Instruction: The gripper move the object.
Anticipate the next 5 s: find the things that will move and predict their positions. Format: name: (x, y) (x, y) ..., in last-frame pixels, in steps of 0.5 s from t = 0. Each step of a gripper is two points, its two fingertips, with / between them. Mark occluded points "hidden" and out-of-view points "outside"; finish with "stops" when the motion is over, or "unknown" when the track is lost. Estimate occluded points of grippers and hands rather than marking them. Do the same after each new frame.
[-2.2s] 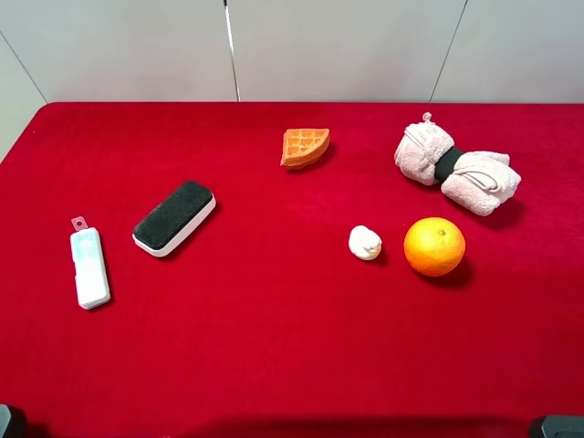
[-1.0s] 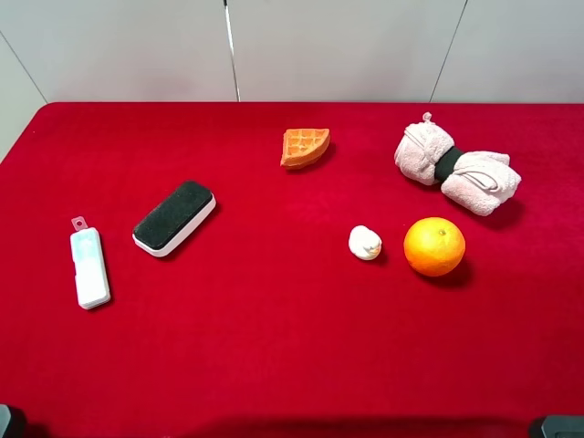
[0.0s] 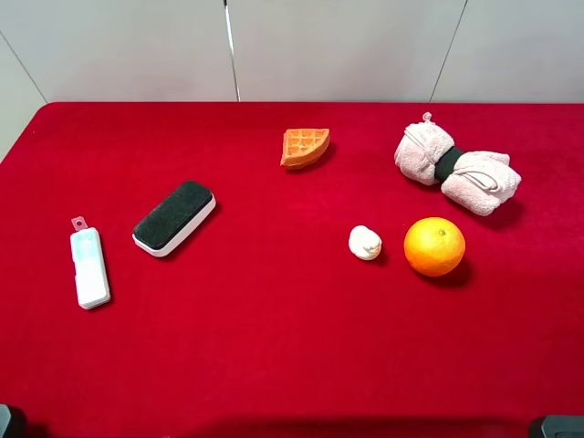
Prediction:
orange: (434, 246) (434, 246) (434, 246) (434, 246) (434, 246) (434, 246) (435, 246) (436, 243) (437, 238) (440, 216) (443, 182)
black robot gripper: outside (528, 208)/(544, 198) (467, 203)/(496, 183) (443, 225)/(473, 202) (427, 240)/(460, 216) (417, 252)/(456, 227) (413, 261)/(453, 235) (413, 261)/(453, 234) (415, 256)/(454, 229) (416, 233)/(457, 206) (416, 198)/(462, 172)

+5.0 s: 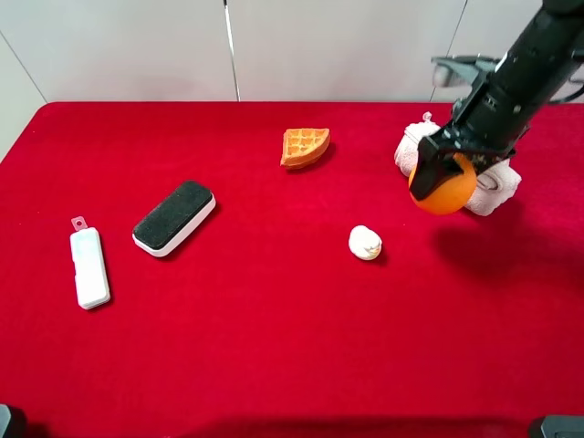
orange: (443, 182) (443, 137) (418, 87) (352, 80) (278, 82) (231, 87) (231, 105) (237, 122) (237, 126) stops
black robot gripper: (416, 198)/(462, 172) (414, 156)/(465, 125) (388, 107)/(442, 78) (324, 98)/(374, 73) (252, 96)/(298, 76) (207, 98)/(249, 82) (210, 117)/(249, 102) (219, 134)/(254, 119) (220, 139)/(258, 123) (218, 142)/(262, 123) (217, 134)/(264, 114)

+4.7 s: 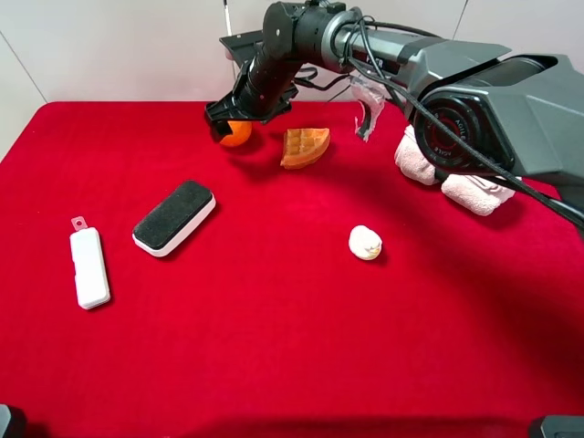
black robot gripper: (217, 142)/(264, 123) (216, 129)/(265, 108) (231, 119)/(279, 95) (234, 99)/(288, 76) (256, 101)/(315, 77) (303, 125)/(367, 94) (373, 159)/(435, 125) (482, 189)/(522, 158) outside outside outside

